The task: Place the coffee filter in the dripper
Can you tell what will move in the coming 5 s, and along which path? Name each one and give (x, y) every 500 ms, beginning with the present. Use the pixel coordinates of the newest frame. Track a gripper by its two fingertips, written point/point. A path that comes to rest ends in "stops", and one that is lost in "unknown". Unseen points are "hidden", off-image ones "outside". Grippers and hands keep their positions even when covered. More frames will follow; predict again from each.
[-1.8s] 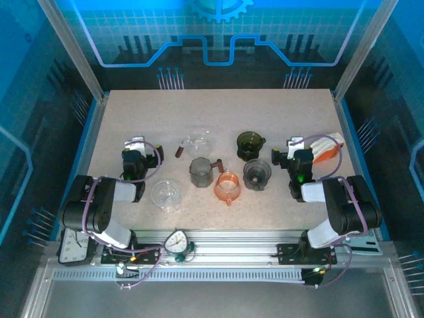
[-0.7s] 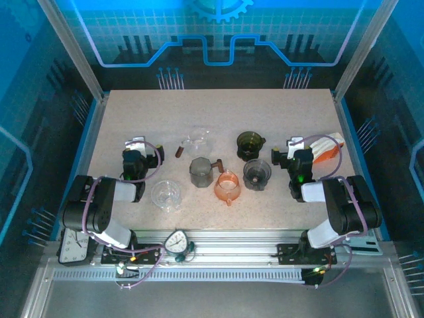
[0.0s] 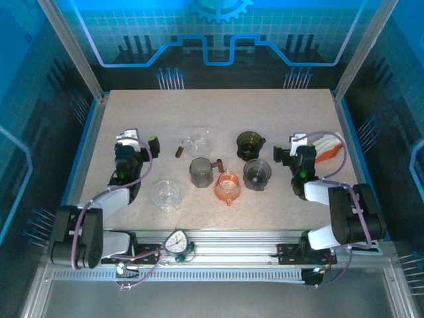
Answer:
orange glass carafe: (227, 187) (227, 187) (227, 187) (227, 187) (227, 187) (226, 190) (219, 200) stops
clear dripper: (166, 195) (166, 195) (166, 195) (166, 195) (166, 195) (166, 195) (166, 195) (166, 195) (168, 195) (170, 195) (210, 186)
robot's left gripper: (128, 141)/(152, 138) (113, 141)/(127, 124) (140, 145)/(152, 131) (154, 172)/(168, 162) (153, 181)/(167, 171) (152, 184)/(167, 173) (152, 189)/(164, 181) (147, 197)/(158, 191) (153, 199)/(156, 198) (157, 197)/(158, 196) (196, 184)/(197, 184)
robot's right gripper: (280, 146)/(303, 145) (298, 129)/(319, 139) (261, 133)/(285, 135) (228, 169)/(241, 164) (217, 176)/(230, 168) (216, 182)/(228, 174) (209, 192)/(221, 184) (215, 184)/(229, 175) (223, 184)/(237, 176) (233, 178)/(249, 172) (247, 172)/(263, 168)

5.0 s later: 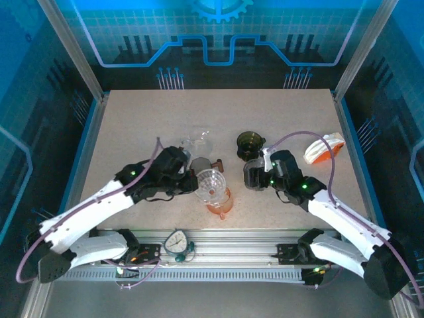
clear dripper: (210, 186) (220, 185) stops
robot's left gripper: (196, 184)/(197, 184) (207, 183)/(207, 183) (207, 185)/(207, 185) (203, 186)/(209, 185) (189, 172)/(210, 171) (169, 166)/(192, 163) (172, 168)/(193, 164) stops
robot's right gripper: (246, 172)/(263, 168) (251, 175)/(267, 172) (251, 175)/(267, 172) (250, 176)/(267, 172) (256, 170)/(278, 170) (298, 152)/(315, 162) (324, 153)/(332, 159) (342, 142)/(348, 148) (343, 140)/(347, 145) (339, 142)/(343, 146) (339, 144)/(340, 145)

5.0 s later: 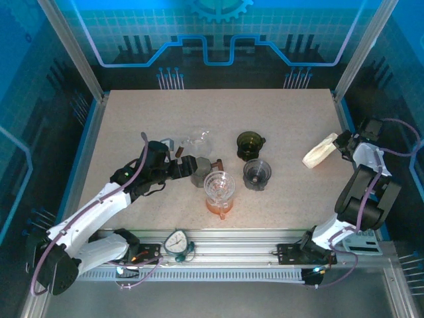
orange pack of coffee filters: (321, 150) (306, 138) (289, 137) (281, 140) stops
white paper coffee filter: (321, 151) (309, 139) (293, 138) (285, 141) (284, 141) (284, 141) (284, 141) (284, 141) (284, 141) (287, 141) (288, 142)
robot's right gripper: (339, 144)/(340, 144) (325, 129)/(325, 130) (295, 120)/(295, 120) (284, 124)/(290, 124) (288, 121)/(297, 121) (279, 132)/(284, 132) (284, 132)/(287, 133) (285, 134)/(286, 134) (286, 133)/(286, 133) (288, 130)/(288, 130) (283, 131)/(291, 131)

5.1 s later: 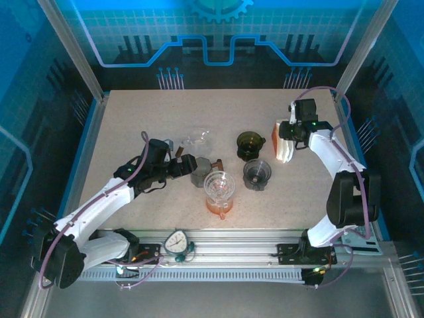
white paper coffee filter: (288, 142) (288, 142) (288, 142) (288, 142) (288, 142) (288, 142) (289, 142) (290, 142) (291, 142) (272, 148) (254, 154)
robot's right gripper: (283, 131)/(290, 132) (285, 131)/(289, 132) (286, 133)/(289, 133) (287, 132)/(291, 132) (287, 131)/(289, 131) (286, 132)/(289, 132) (287, 133)/(289, 133) (289, 133)/(289, 133) (292, 127)/(292, 127) (294, 114)/(294, 114) (263, 144)/(263, 144)

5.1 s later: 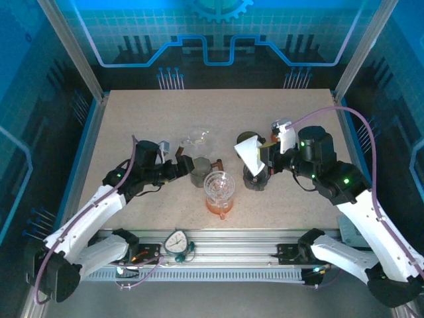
white paper coffee filter: (250, 155) (240, 165) (231, 175) (224, 181) (222, 184) stops
robot's left gripper: (175, 174)/(193, 165) (171, 178)/(189, 170) (173, 176)/(190, 168) (173, 176)/(190, 168) (173, 176)/(191, 168) (182, 177)/(198, 171) (190, 180)/(204, 175) (191, 180)/(204, 176) (193, 180)/(206, 176) (195, 181)/(209, 177) (196, 182)/(208, 180)
robot's right gripper: (260, 149)/(260, 149) (241, 169)/(241, 169) (231, 169)/(231, 169) (215, 177)/(215, 177) (207, 186)/(215, 177) (216, 168)/(236, 150) (219, 162)/(236, 149) (226, 176)/(233, 169) (229, 175)/(229, 175) stops

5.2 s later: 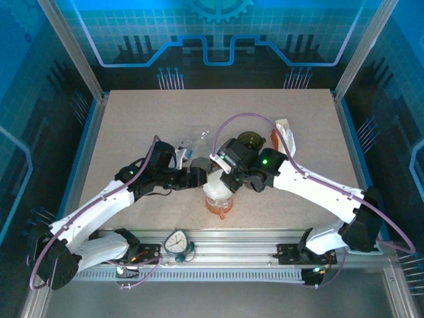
robot's right gripper: (228, 176)/(228, 176) (224, 179)/(232, 171) (231, 179)/(239, 172) (233, 179)/(233, 179) (225, 187)/(238, 173) (218, 189)/(230, 176) stops

